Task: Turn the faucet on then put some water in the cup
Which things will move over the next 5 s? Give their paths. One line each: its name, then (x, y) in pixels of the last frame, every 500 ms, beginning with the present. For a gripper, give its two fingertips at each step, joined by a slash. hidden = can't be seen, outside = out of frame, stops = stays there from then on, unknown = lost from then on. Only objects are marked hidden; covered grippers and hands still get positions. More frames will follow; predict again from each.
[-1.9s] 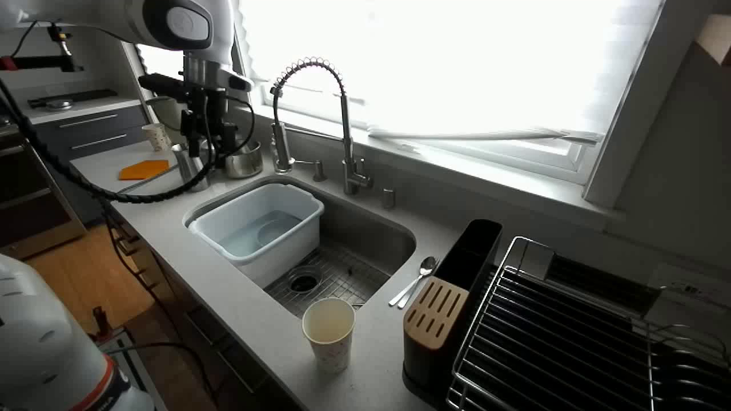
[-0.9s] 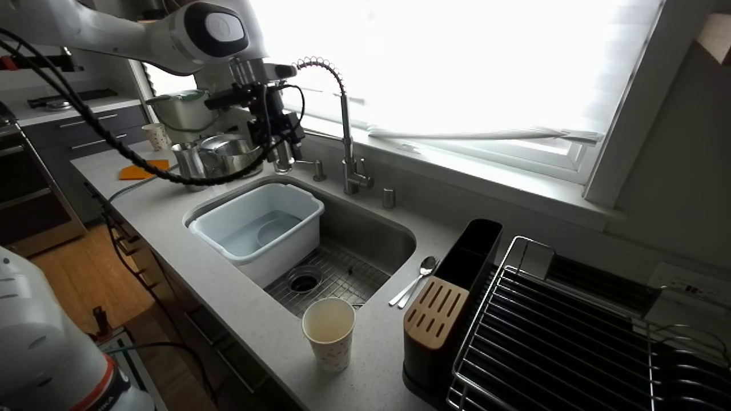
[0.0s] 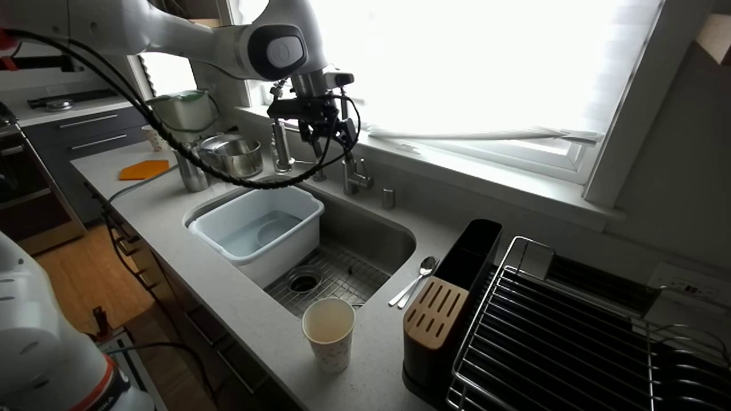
gripper: (349, 160)/(321, 157) (358, 161)/(330, 159) (367, 161)/(340, 160) (369, 159)/(349, 158) (370, 160)/(353, 159) (368, 163)/(357, 163) (365, 163)/(362, 162) stops

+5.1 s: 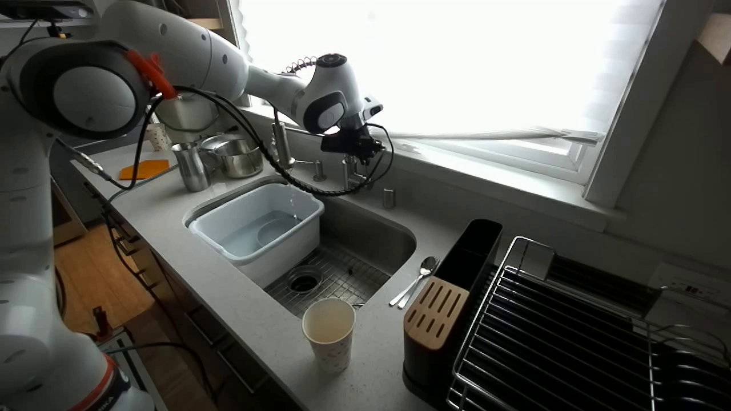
gripper: (368, 164)/(364, 164) (376, 163)/(364, 162) (376, 164)/(347, 162) (364, 182)/(333, 178) (365, 215)/(332, 204) (363, 216)/(329, 205) (372, 236)/(340, 217) (349, 288)/(319, 252) (349, 348)/(313, 300) (356, 352)/(323, 309) (361, 356)/(334, 316)

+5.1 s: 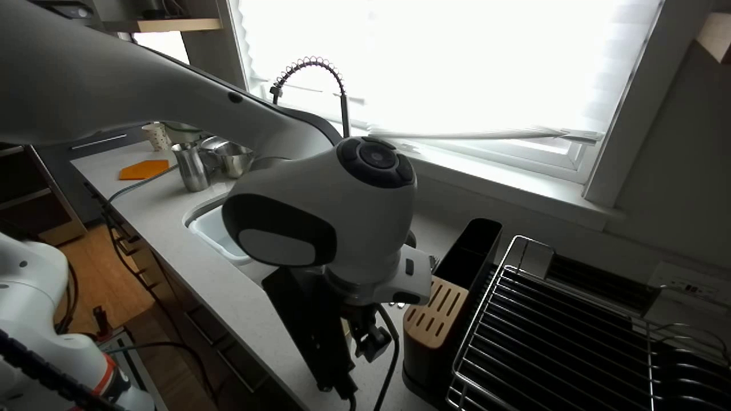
patterned paper cup: (329, 332) (329, 332) hidden (324, 258) (303, 230) (303, 219) (306, 211) (306, 202) (303, 195) stops
gripper: (360, 354)/(335, 319) (350, 337)/(342, 327) (347, 321)/(345, 319) (342, 258)/(340, 257) (317, 227)/(316, 227) (319, 227)/(318, 226) (324, 217)/(323, 217) (320, 198)/(319, 198) (316, 191)/(315, 190) stops

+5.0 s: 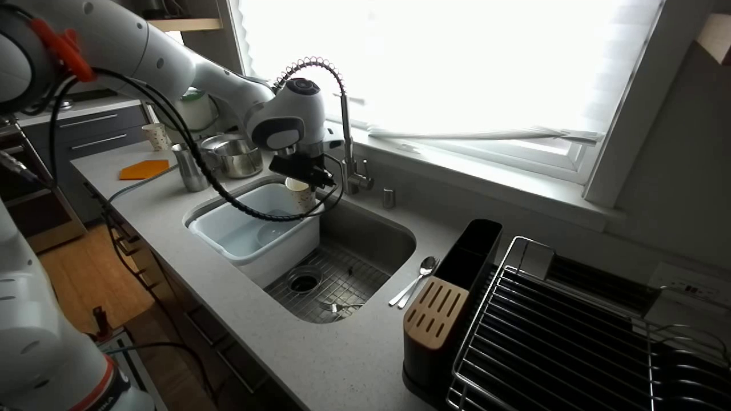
patterned paper cup: (300, 194) (300, 194) (300, 194) (302, 194) (311, 194) (324, 204) (329, 238) (325, 277) (324, 307) (333, 327) (345, 331)
gripper: (314, 190)/(312, 190) (313, 190)/(312, 190) (313, 191)/(312, 190) (314, 192)/(312, 192) (324, 188)/(322, 188) (339, 195)/(338, 194) (339, 244)/(338, 242) (332, 294)/(332, 292) (328, 318)/(328, 316) (339, 339)/(339, 337) (352, 350)/(349, 337)

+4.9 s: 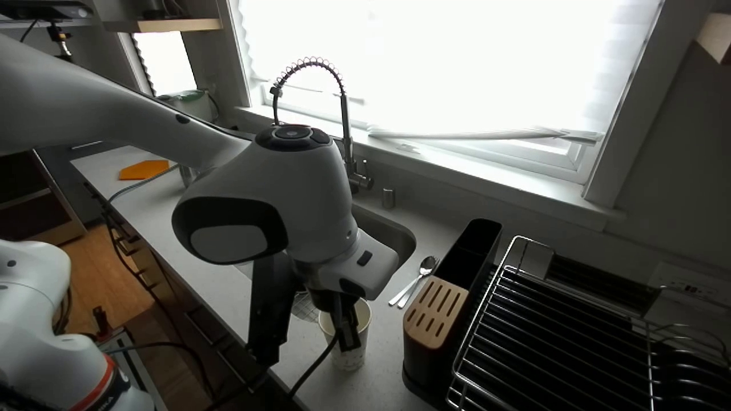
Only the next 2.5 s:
gripper: (352, 348)/(350, 339) (363, 340)/(353, 306) (367, 255)/(348, 225) (345, 172)/(318, 161) (313, 153)/(283, 145) (307, 155)/(276, 147)

